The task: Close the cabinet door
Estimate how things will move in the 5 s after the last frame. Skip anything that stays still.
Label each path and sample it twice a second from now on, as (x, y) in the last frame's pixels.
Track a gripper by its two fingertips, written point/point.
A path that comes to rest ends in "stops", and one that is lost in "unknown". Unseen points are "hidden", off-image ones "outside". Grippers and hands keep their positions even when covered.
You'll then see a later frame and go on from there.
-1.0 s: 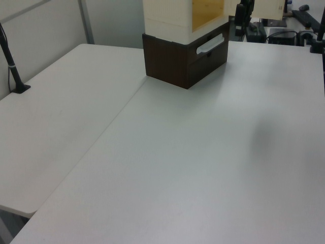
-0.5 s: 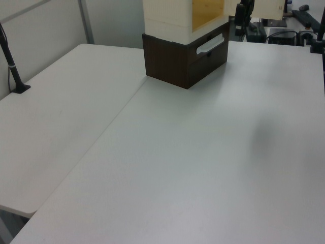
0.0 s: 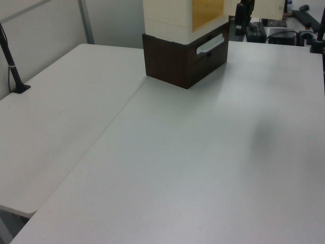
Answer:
light wooden cabinet door: (255, 5) (255, 5) (255, 5) (255, 5) (255, 5) (255, 5) (255, 5) (255, 5) (250, 6) (236, 9) (218, 10)
gripper: (246, 25)/(239, 34) (245, 25)/(240, 34) (244, 15)/(244, 15) outside outside outside outside outside outside outside outside

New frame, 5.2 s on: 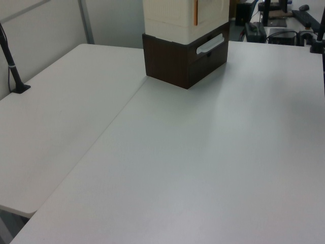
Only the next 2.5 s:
gripper: outside outside (228, 12)/(227, 12) (238, 20)/(237, 20) (250, 20)/(242, 25) (245, 19)/(236, 26)

